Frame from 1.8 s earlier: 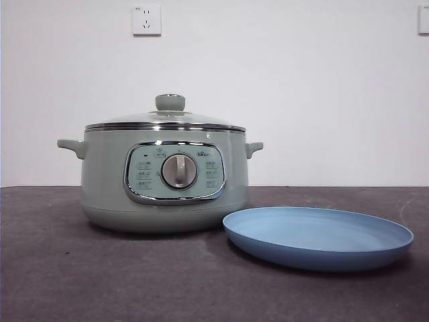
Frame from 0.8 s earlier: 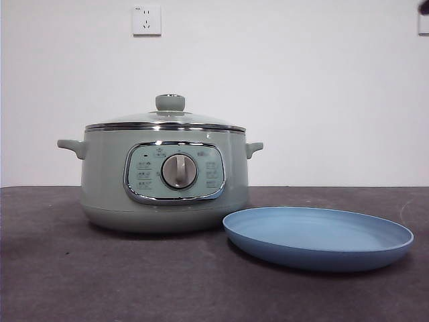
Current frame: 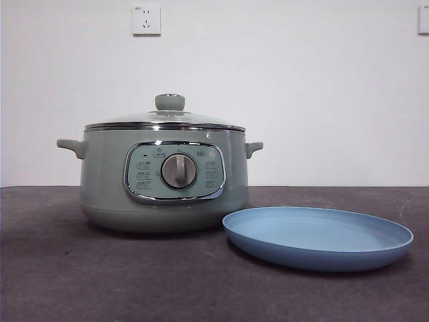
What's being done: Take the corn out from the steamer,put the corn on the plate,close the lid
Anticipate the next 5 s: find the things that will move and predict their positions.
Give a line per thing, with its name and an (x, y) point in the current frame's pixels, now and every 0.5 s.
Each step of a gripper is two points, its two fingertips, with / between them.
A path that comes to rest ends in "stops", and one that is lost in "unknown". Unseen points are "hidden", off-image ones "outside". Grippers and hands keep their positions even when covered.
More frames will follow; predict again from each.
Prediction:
glass lid with knob: (165, 119) (165, 119) (165, 119) (165, 119) (165, 119) (165, 119) (165, 119) (165, 119) (165, 119) (165, 116) (166, 90)
left gripper: outside outside outside outside (135, 41)/(172, 27) (152, 86)/(191, 80) (154, 105)/(193, 103) (159, 109)/(192, 109) (166, 109)/(188, 109) (165, 106)/(188, 105) (164, 74)/(188, 74)

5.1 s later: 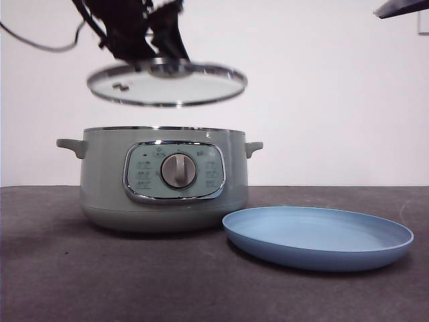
glass lid with knob: (167, 80) (127, 5) hidden hidden hidden hidden hidden hidden hidden hidden hidden
yellow corn cob: hidden hidden hidden hidden hidden hidden hidden hidden (272, 5) (322, 122) (323, 215)
right gripper: (340, 0)/(376, 15) (324, 0)/(359, 4) (252, 2)/(297, 57) (174, 48)/(227, 86) (129, 121)/(186, 131) (133, 169)/(186, 173) (129, 175)/(175, 179) (156, 110)/(195, 110) (238, 11)/(273, 0) (283, 119)/(317, 113) (286, 207)/(318, 205)

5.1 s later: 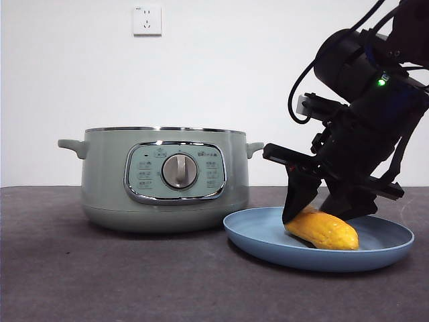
glass lid with knob: hidden hidden (82, 3) (128, 65) (150, 106) (155, 111) (166, 106) (170, 113) (170, 117) stops
left gripper: outside outside outside (137, 63)/(163, 59) (150, 92)/(173, 89) (154, 98)/(178, 95) (164, 93)/(187, 89) (168, 102)/(191, 99) (170, 107)/(192, 105) stops
right gripper: (285, 222)/(316, 221) (278, 203)/(335, 212) (308, 66)/(375, 96) outside outside outside outside outside outside outside outside

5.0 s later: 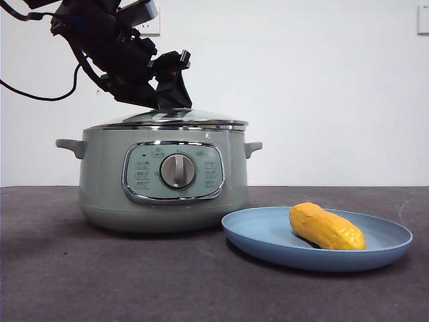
left gripper: (168, 107)/(191, 105) (166, 108)/(190, 106) (164, 109)/(188, 108) (164, 109)/(187, 109) (152, 111)/(192, 110) (129, 73)/(173, 64) outside outside outside outside outside
right gripper: outside outside outside outside (375, 1)/(428, 34) (377, 4)/(428, 37) (379, 4)/(428, 38) (402, 28)/(427, 50) (415, 43)/(428, 52) stops

